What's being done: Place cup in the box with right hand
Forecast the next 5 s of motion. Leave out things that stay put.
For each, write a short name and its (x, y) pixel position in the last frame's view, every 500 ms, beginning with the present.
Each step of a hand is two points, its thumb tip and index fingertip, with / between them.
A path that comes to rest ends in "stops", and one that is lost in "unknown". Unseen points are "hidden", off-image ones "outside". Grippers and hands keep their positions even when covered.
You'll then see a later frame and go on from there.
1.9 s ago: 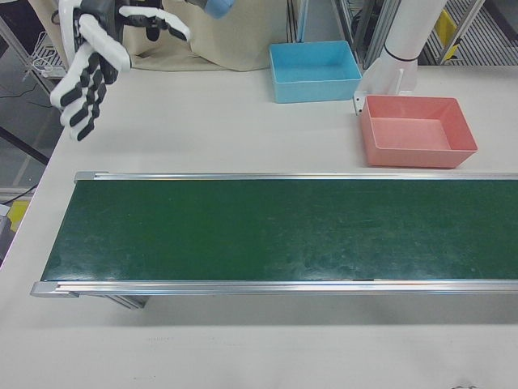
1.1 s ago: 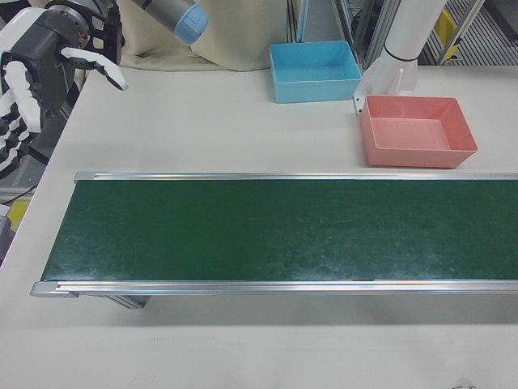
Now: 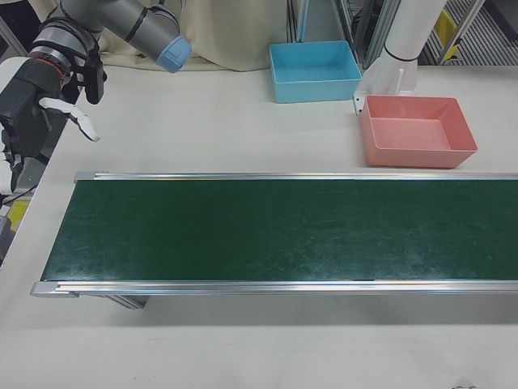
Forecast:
white five-fingered robot hand: (96, 139)/(8, 193) (94, 144)/(6, 199) (91, 149)/(3, 205) (90, 153)/(2, 211) (94, 156)/(7, 217) (98, 159)/(12, 222) (101, 161)/(17, 227) (99, 161)/(15, 225) (98, 161)/(14, 224) (113, 164)/(29, 230) (128, 168)/(44, 236)

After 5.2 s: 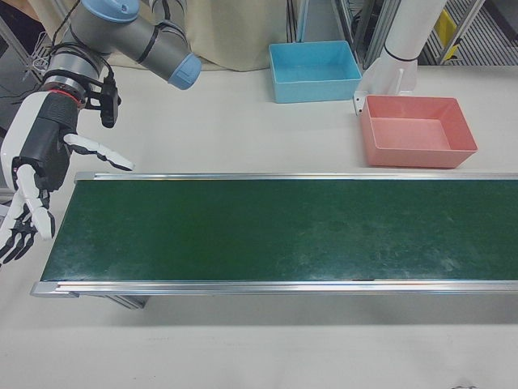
white five-fingered robot hand: (133, 169)/(49, 237) (124, 186)/(60, 240) (133, 182)/(68, 246) (145, 174)/(74, 253) (151, 170)/(77, 256) (151, 171)/(75, 255) (150, 175)/(75, 254) (143, 189)/(89, 254) (136, 203)/(102, 254) (171, 200)/(133, 255) (172, 189)/(137, 263)

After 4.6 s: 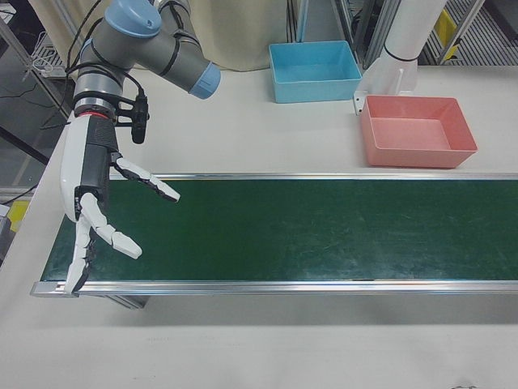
white five-fingered robot hand: (177, 199)/(138, 255) (171, 187)/(136, 264) (166, 175)/(135, 273) (189, 175)/(142, 275) (188, 174)/(130, 271) (176, 171)/(109, 266) (175, 169)/(107, 262) (181, 165)/(116, 258) (192, 159)/(130, 252) (212, 158)/(161, 249) (231, 157)/(193, 246)

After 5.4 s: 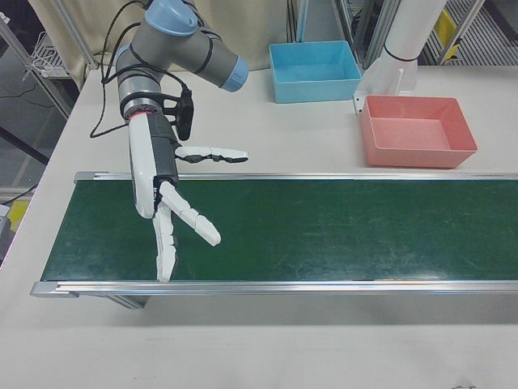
blue plastic cup: hidden hidden (516, 223) (516, 220) (514, 217) (511, 214) (503, 214) (494, 213) (485, 213) (475, 213) (468, 213)
white five-fingered robot hand: (247, 156)/(217, 243) (251, 165)/(228, 245) (257, 171)/(239, 247) (272, 162)/(256, 242) (288, 153)/(273, 237) (301, 149)/(287, 234) (309, 155)/(296, 237) (315, 159)/(304, 238) (320, 162)/(311, 238) (325, 165)/(317, 238) (327, 165)/(319, 238)

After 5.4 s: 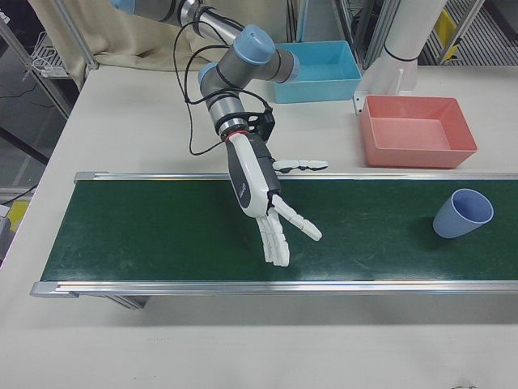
blue plastic cup: (462, 213) (449, 213) (437, 213) (424, 213) (413, 213) (403, 213) (393, 213) (382, 213) (372, 212) (362, 212) (353, 212)
white five-fingered robot hand: (327, 165)/(320, 238) (335, 169)/(332, 240) (342, 173)/(344, 242) (349, 176)/(354, 243) (347, 177)/(352, 245) (348, 177)/(353, 246) (349, 178)/(354, 246) stops

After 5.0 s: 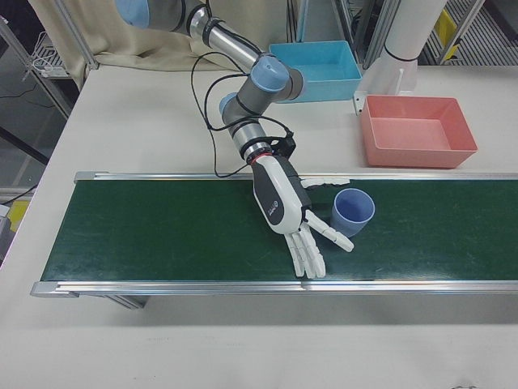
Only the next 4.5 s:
blue plastic cup: (352, 212) (339, 212) (355, 196) (378, 177) (401, 157) (443, 100) (440, 94) (428, 97) (408, 110) (392, 121)
white five-fingered robot hand: (349, 182)/(352, 249) (347, 183)/(350, 250) (369, 169)/(377, 227) (395, 152)/(409, 199) (421, 134)/(442, 170) (461, 74)/(494, 111) (456, 69)/(489, 104) (442, 74)/(473, 108) (437, 75)/(468, 109) (435, 75)/(467, 109)

